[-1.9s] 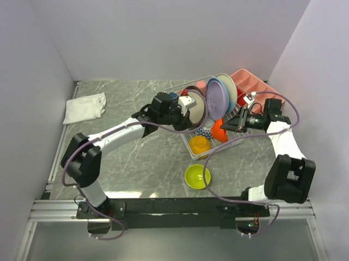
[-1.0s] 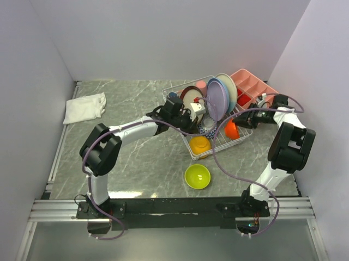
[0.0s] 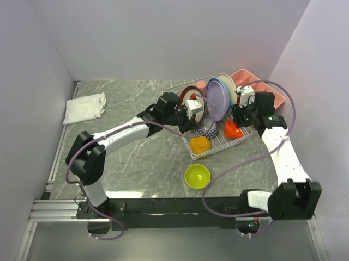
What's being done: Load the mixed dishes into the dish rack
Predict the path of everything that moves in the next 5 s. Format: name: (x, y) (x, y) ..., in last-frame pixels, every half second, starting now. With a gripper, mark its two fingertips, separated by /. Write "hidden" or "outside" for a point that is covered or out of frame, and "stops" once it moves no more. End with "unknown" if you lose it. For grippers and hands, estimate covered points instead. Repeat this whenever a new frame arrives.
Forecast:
orange bowl: (233, 130) (233, 130) (232, 127) (225, 130) (225, 131) (230, 130) (232, 131) (236, 129) (234, 130) stops
golden yellow bowl: (200, 146) (200, 146) (200, 146) (200, 146) (201, 145) (202, 144) (203, 145) (208, 146) stops
robot's left gripper: (199, 127)/(199, 127) (197, 125)/(197, 125) (194, 126)/(194, 126) (203, 136)/(203, 136) (216, 139)/(216, 139) (220, 130)/(220, 130) (222, 133)/(222, 133) (228, 128)/(228, 128) (223, 134)/(223, 134) (221, 128)/(221, 128) (210, 138)/(210, 138)
robot's right gripper: (233, 121)/(242, 117) (225, 130)/(232, 126) (223, 128)/(223, 128) (227, 125)/(227, 125) (229, 122)/(229, 122) (233, 121)/(233, 121) (233, 123)/(233, 123) (238, 122)/(241, 125) (238, 124)/(244, 123) (229, 132)/(234, 128) (225, 135)/(229, 131)

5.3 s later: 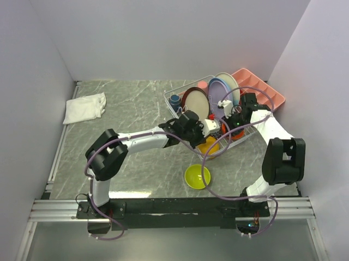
orange bowl: (233, 130) (229, 132) (225, 134) (226, 133) (227, 132) (227, 132) (220, 134) (218, 133) (224, 130) (229, 128) (222, 130)
golden yellow bowl: (208, 146) (208, 146) (208, 146) (208, 146) (209, 146) (209, 146) (204, 146) (198, 145) (198, 145) (198, 144) (201, 143)
blue and white patterned bowl: (213, 129) (212, 128) (211, 128) (211, 128) (211, 128) (212, 128) (208, 127) (204, 126) stops
robot's left gripper: (206, 142)/(206, 142) (191, 132)/(191, 132) (185, 124)/(186, 126) (185, 121)/(187, 138) (196, 127)/(194, 140) (194, 137)/(192, 143) (191, 138)/(191, 139) (182, 135)/(182, 135) (182, 134)/(182, 135) (182, 134)/(182, 134) (185, 132)/(185, 132)
robot's right gripper: (226, 135)/(227, 134) (224, 129)/(224, 129) (223, 131)/(223, 131) (223, 132)/(223, 132) (227, 130)/(227, 130) (227, 131)/(227, 131) (223, 132)/(223, 132) (218, 133)/(218, 133) (223, 129)/(224, 130) (227, 125)/(227, 125) (222, 129)/(222, 129)

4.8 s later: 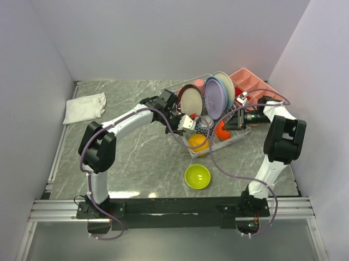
orange bowl: (222, 130) (221, 130) (222, 130) (227, 129) (229, 128) (236, 129) (237, 129) (240, 127) (241, 123) (240, 119) (240, 117)
white wire dish rack: (204, 115) (208, 114) (208, 114) (208, 114) (208, 114) (210, 116) stops
golden yellow bowl: (198, 144) (205, 143) (206, 142) (206, 142) (205, 143) (207, 145) stops
blue and white patterned bowl: (204, 126) (207, 124) (207, 124) (208, 124) (209, 124) (211, 127) stops
robot's left gripper: (183, 133)/(183, 133) (191, 107)/(195, 120) (205, 120)/(205, 120) (215, 131)/(215, 131) (221, 132)/(221, 132) (227, 131)/(227, 131) (230, 131)/(230, 131) (235, 126)/(235, 126) (242, 119)/(242, 120) (228, 123)/(229, 124) (232, 115)/(237, 132)
robot's right gripper: (223, 129)/(223, 129) (222, 129)/(222, 129) (224, 128)/(224, 128) (227, 127)/(227, 127) (230, 125)/(230, 125) (238, 127)/(241, 128) (242, 130)/(246, 130) (241, 131)/(244, 130) (245, 128)/(249, 127) (242, 127)/(245, 127) (242, 127)/(246, 127)

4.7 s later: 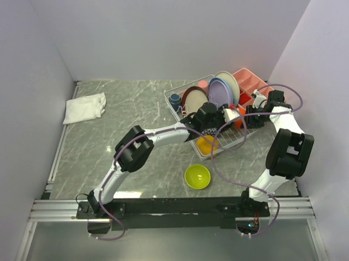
orange bowl: (240, 118) (240, 117) (240, 115) (240, 115) (241, 115) (241, 115) (242, 116) (239, 121) (239, 121) (236, 122) (226, 127)
white wire dish rack: (210, 116) (212, 116) (213, 115) (214, 115) (214, 115) (214, 115) (214, 115) (214, 115) (214, 115) (212, 115) (203, 116)
golden yellow bowl: (207, 145) (210, 145) (212, 145) (213, 145) (213, 145) (213, 145) (213, 145) (213, 145) (213, 145) (209, 145) (193, 145)
blue and white patterned bowl: (211, 127) (213, 127) (215, 127) (216, 127) (216, 127) (216, 127) (216, 127) (217, 128) (217, 128) (214, 128) (204, 129)
lavender plate: (220, 99) (220, 98) (221, 96) (219, 95) (214, 95) (211, 96) (219, 99) (221, 99) (221, 99) (220, 99) (213, 100)
robot's left gripper: (230, 115)/(234, 125) (231, 117)/(237, 133) (231, 119)/(237, 135) (229, 116)/(236, 131) (220, 117)/(227, 131) (220, 122)/(221, 128) (218, 121)/(220, 135) (216, 113)/(221, 132) (178, 116)/(190, 130) (170, 119)/(182, 131) (166, 116)/(179, 128)
robot's right gripper: (242, 127)/(245, 127) (242, 127)/(246, 128) (243, 127)/(247, 127) (245, 125)/(249, 126) (245, 125)/(249, 126) (245, 125)/(249, 126) (246, 125)/(250, 126) (250, 122)/(254, 122) (253, 116)/(259, 115) (251, 115)/(255, 115) (241, 127)/(241, 127)

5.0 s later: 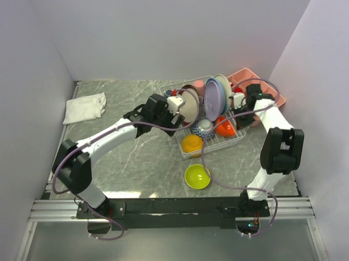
orange bowl: (225, 127) (217, 134) (211, 140) (208, 143) (208, 144) (205, 141) (197, 136) (179, 135) (169, 130) (164, 127) (164, 128)
white wire dish rack: (202, 116) (195, 121) (190, 124) stops
golden yellow bowl: (192, 145) (179, 148) (171, 149) stops
blue and white patterned bowl: (203, 129) (195, 133) (189, 136) stops
cream plate with dark red rim: (189, 105) (183, 108) (180, 109) stops
lavender plate: (213, 101) (208, 106) (205, 110) stops
blue plate: (216, 97) (212, 103) (210, 106) stops
cream and light blue plate: (222, 94) (219, 100) (219, 104) stops
pink cup: (199, 88) (198, 93) (197, 96) stops
robot's left gripper: (165, 116)/(178, 128) (150, 119)/(163, 131) (156, 112)/(167, 127) (150, 105)/(163, 116) (147, 105)/(161, 116) (148, 107)/(161, 118) (156, 115)/(157, 116) (157, 121)/(157, 121) (156, 126)/(156, 126) (156, 128)/(156, 128) (157, 130)/(157, 130)
robot's right gripper: (238, 129)/(238, 129) (227, 140)/(227, 140) (214, 144)/(222, 137) (203, 136)/(210, 129) (199, 145)/(206, 139) (202, 148)/(202, 148) (195, 142)/(195, 142) (177, 138)/(177, 138) (167, 127)/(167, 127) (165, 129)/(165, 129) (165, 130)/(165, 130)

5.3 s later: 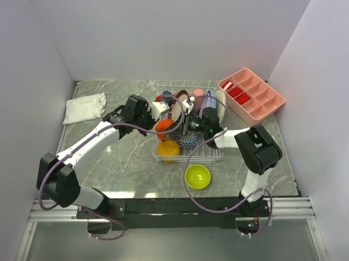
orange bowl: (165, 129) (167, 129) (168, 128) (168, 129) (167, 130) (165, 128) (165, 128) (167, 137) (170, 146) stops
golden yellow bowl: (168, 150) (169, 150) (169, 150) (171, 150) (173, 150) (173, 150) (173, 150) (176, 150) stops
robot's left gripper: (152, 127)/(152, 127) (157, 125)/(157, 125) (165, 124)/(165, 124) (167, 123)/(167, 123) (172, 126)/(172, 126) (169, 122)/(169, 122) (162, 119)/(162, 119) (166, 126)/(166, 126) (167, 130)/(167, 130) (166, 124)/(166, 124) (167, 133)/(167, 133)
robot's right gripper: (164, 131)/(165, 131) (170, 135)/(173, 136) (179, 143)/(183, 142) (181, 141)/(184, 140) (189, 141)/(191, 140) (183, 124)/(185, 122) (178, 113)/(181, 112) (187, 121)/(189, 120) (188, 129)/(189, 128) (183, 140)/(185, 139) (180, 148)/(181, 147)

